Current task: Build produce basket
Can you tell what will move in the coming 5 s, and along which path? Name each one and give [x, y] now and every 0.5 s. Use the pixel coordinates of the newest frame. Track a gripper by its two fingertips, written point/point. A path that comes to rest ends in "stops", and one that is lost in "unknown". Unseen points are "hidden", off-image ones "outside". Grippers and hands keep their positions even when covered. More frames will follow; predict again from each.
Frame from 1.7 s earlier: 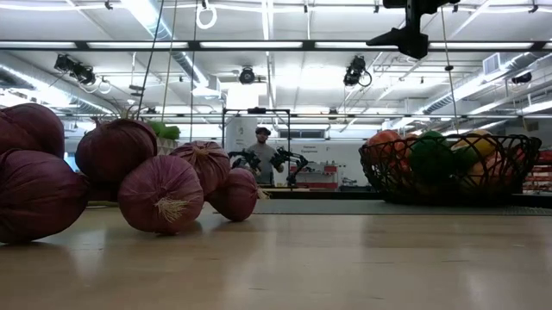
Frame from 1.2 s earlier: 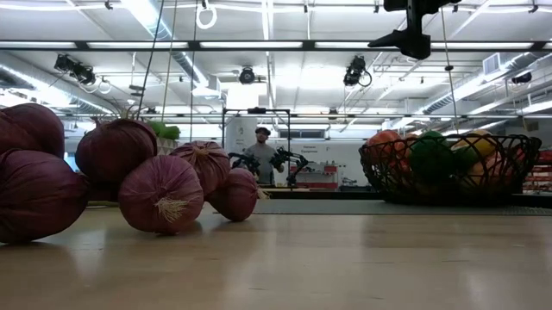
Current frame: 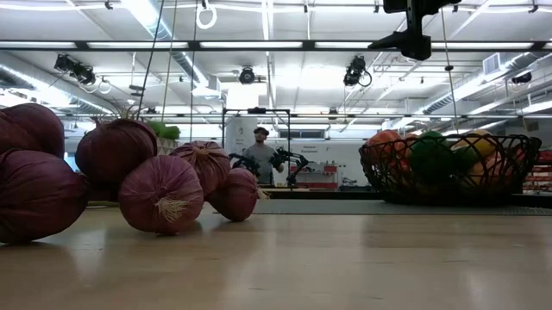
robot's right gripper: outside/[370, 46] outside/[370, 46] outside/[370, 46] outside/[370, 46] [367, 2]/[374, 51] [368, 3]/[375, 52] [367, 3]/[375, 52] [368, 4]/[375, 53] [369, 6]/[376, 54] outside/[365, 37] outside/[368, 6]

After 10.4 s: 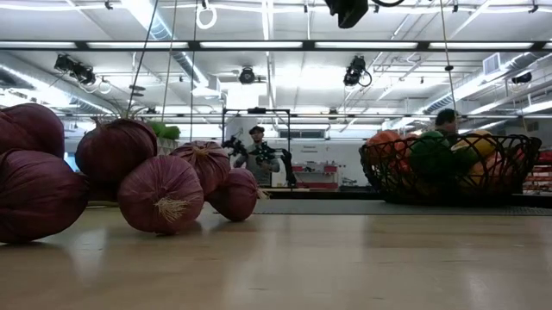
green apple: hidden hidden hidden hidden [278, 10] [317, 70] [379, 90] [413, 110] [429, 135] hidden hidden
robot's left gripper: outside outside outside outside outside outside outside outside [216, 20]/outside [122, 82]/[139, 66] [127, 113]/[147, 109]
robot's right gripper: outside outside outside outside outside/[288, 5] [311, 60]/[322, 84] [375, 77]/[391, 92] [406, 92]/[426, 102] [411, 98]/[440, 108] [397, 86]/[424, 106] [390, 84]/[418, 107]

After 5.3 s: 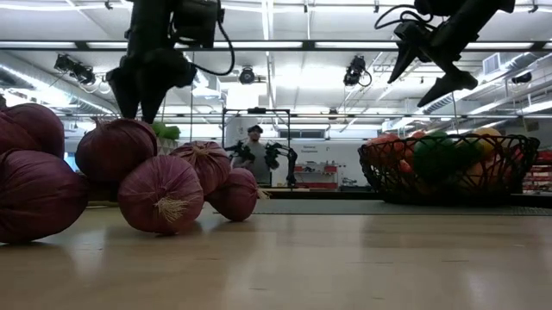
green kohlrabi with stalks: hidden hidden hidden hidden hidden hidden hidden [168, 146] [226, 82] [265, 29] [272, 17]
string of red onions: [112, 176] [112, 176] [112, 176] [112, 176] [112, 176] [112, 176] [121, 176] [150, 178] stops
robot's left gripper: [128, 125]/[147, 123] [94, 156]/[115, 155] [114, 162]/[139, 161] [125, 163]/[152, 161] [122, 187]/[146, 188] [119, 207]/[142, 212] [132, 207]/[145, 208] [190, 161]/[201, 157] [273, 91]/[284, 80] [307, 38]/[315, 19] [311, 30]/[318, 11]
robot's right gripper: [390, 84]/[418, 106] [390, 83]/[418, 106] [391, 85]/[419, 107] [391, 85]/[419, 107] [391, 87]/[419, 108] [391, 88]/[420, 109] [391, 88]/[420, 109] [375, 69]/[399, 96] [365, 46]/[382, 80] [324, 8]/[331, 50] outside/[309, 45]

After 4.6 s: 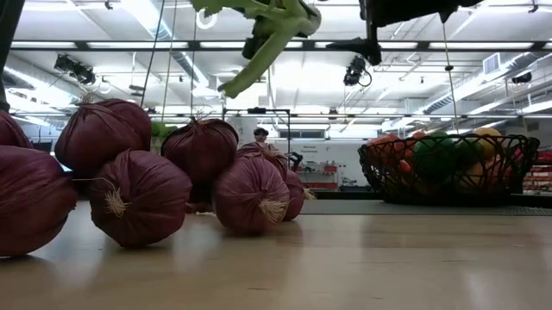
green kohlrabi with stalks: [267, 22] [273, 15] [276, 20] [318, 54] [359, 89] [394, 116] [400, 114] [403, 113] [406, 112] [413, 110] [419, 108]
robot's left gripper: [308, 36]/[315, 17] [313, 28]/[320, 8] [313, 35]/[324, 10] [286, 31]/outside [258, 8]/outside [261, 1]/outside outside [237, 9]/outside [207, 26]/outside [207, 25]/outside [200, 13]/outside
robot's right gripper: [321, 4]/[327, 47] outside/[305, 44] [304, 10]/[305, 26] [311, 25]/[313, 38] [369, 63]/[375, 72] [414, 92]/[425, 99] [416, 95]/[446, 106] [409, 90]/[440, 103] [387, 67]/[411, 90] [394, 100]/[423, 119] [406, 117]/[434, 125]

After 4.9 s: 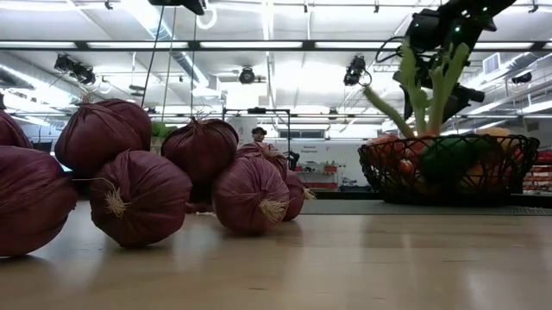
string of red onions: [150, 178] [150, 178] [150, 178] [150, 178] [150, 178] [150, 178] [150, 178] [152, 178] [154, 178] [198, 116] [241, 53]
robot's left gripper: [202, 16]/outside [199, 12]/outside [188, 6]/outside [184, 12]/outside [185, 27]/outside [179, 41]/outside [167, 33]/outside [161, 112]/[174, 51] [175, 199]/[193, 178] [214, 184]/[235, 172] [311, 19]/outside
robot's right gripper: [405, 122]/[435, 128] [391, 62]/[412, 80] outside/[386, 35] outside/[365, 32] outside/[371, 22] outside/[389, 16] outside/[387, 13] outside/[388, 15] outside/[408, 32] outside/[430, 37] outside/[422, 34]

